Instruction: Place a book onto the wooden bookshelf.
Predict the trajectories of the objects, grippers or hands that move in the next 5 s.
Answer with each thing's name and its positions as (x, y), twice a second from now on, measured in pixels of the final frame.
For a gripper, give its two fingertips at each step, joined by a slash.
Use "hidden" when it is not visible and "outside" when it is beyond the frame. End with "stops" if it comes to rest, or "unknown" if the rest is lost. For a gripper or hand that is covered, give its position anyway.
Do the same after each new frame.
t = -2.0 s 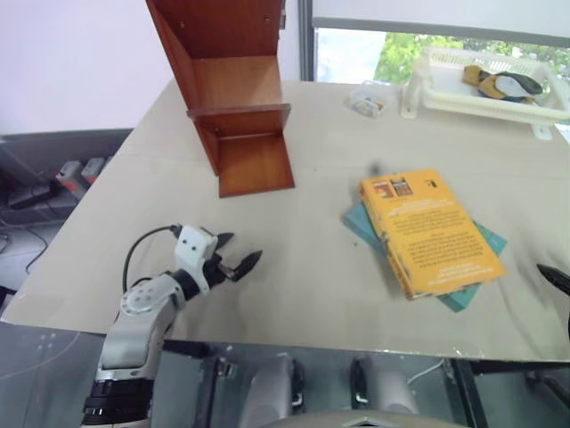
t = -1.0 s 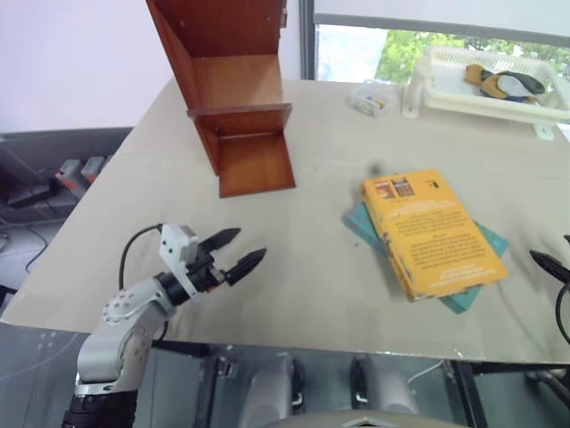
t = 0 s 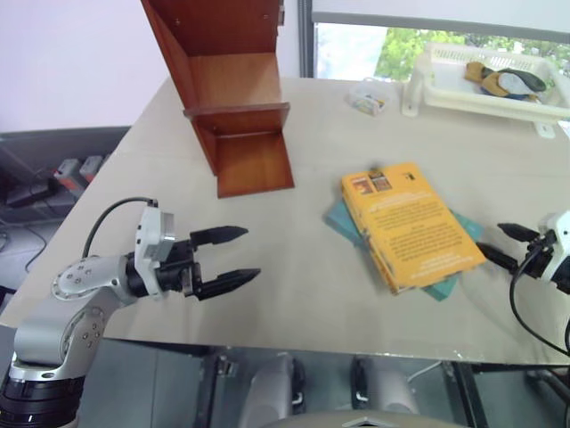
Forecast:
yellow paperback book: (409, 226) (401, 224) (390, 221) (374, 219) (358, 220) (359, 222) (363, 223) (362, 214) (346, 190) (385, 144) (448, 70)
teal hardcover book: (407, 232) (401, 230) (394, 226) (392, 226) (392, 226) (398, 228) (403, 229) (413, 225) (423, 210) (433, 180) (435, 174)
left gripper: (249, 231)/(261, 270) (250, 224)/(264, 263) (255, 219)/(271, 252) (277, 229)/(293, 236) (309, 232)/(316, 223) (325, 231)/(330, 214) (335, 230)/(341, 213) (340, 226)/(347, 214) (327, 214)/(332, 204) (355, 176)/(362, 174) (402, 68)/(409, 53)
right gripper: (474, 243)/(497, 225) (452, 224)/(471, 206) (430, 206)/(447, 188) (411, 198)/(427, 178) (397, 203)/(409, 178) (437, 209)/(463, 185) (479, 252)/(496, 220) (476, 292)/(479, 250) (467, 288)/(473, 248) (463, 288)/(471, 249) (472, 269)/(482, 234)

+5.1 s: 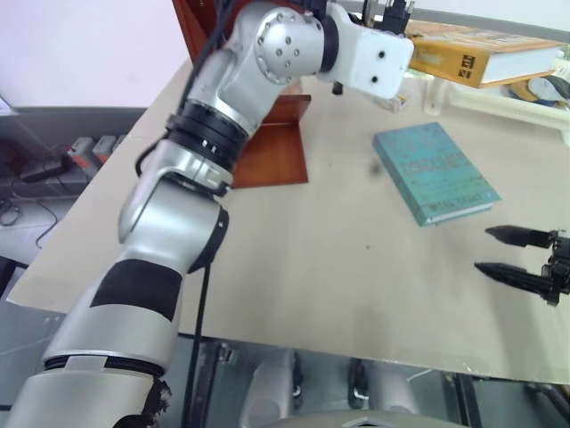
yellow paperback book: (461, 53) (386, 58) (318, 60) (278, 58) (245, 69) (232, 78) (240, 80) (254, 82) (268, 85) stops
teal hardcover book: (435, 174) (425, 170) (413, 164) (413, 164) (409, 163) (403, 162) (403, 162) (407, 163) stops
left gripper: (411, 43)/(419, 25) (353, 55)/(359, 33) (302, 67)/(308, 41) (262, 70)/(265, 41) (225, 83)/(227, 51) (203, 99)/(202, 51) (183, 108)/(187, 77) (158, 116)/(174, 129) (133, 124)/(161, 181) (137, 107)/(190, 159) (163, 147)/(210, 184)
right gripper: (474, 264)/(484, 230) (490, 203)/(495, 175) (499, 142)/(497, 120) (480, 123)/(478, 104) (448, 112)/(448, 93) (426, 108)/(428, 88) (421, 110)/(422, 90) (420, 114)/(421, 95) (419, 118)/(420, 99) (385, 116)/(400, 94) (362, 90)/(390, 71)

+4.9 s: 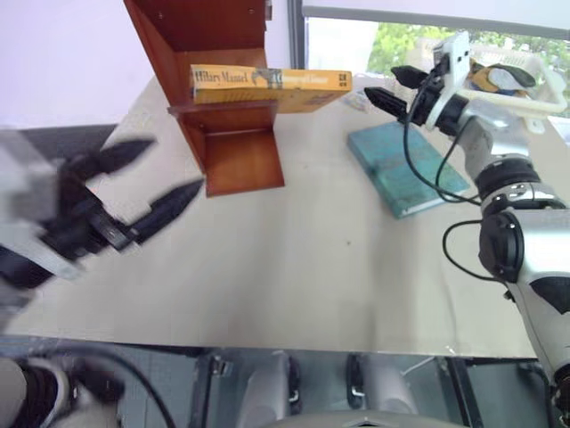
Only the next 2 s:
yellow paperback book: (269, 88) (269, 88) (262, 89) (253, 89) (255, 89)
left gripper: (156, 139)/(204, 180) (191, 177)/(233, 199) (194, 177)/(233, 193) (203, 185)/(239, 196) (209, 191)/(242, 202)
right gripper: (363, 89)/(390, 70) (359, 95)/(391, 78) (354, 88)/(386, 74) (349, 105)/(376, 87) (371, 131)/(395, 109)

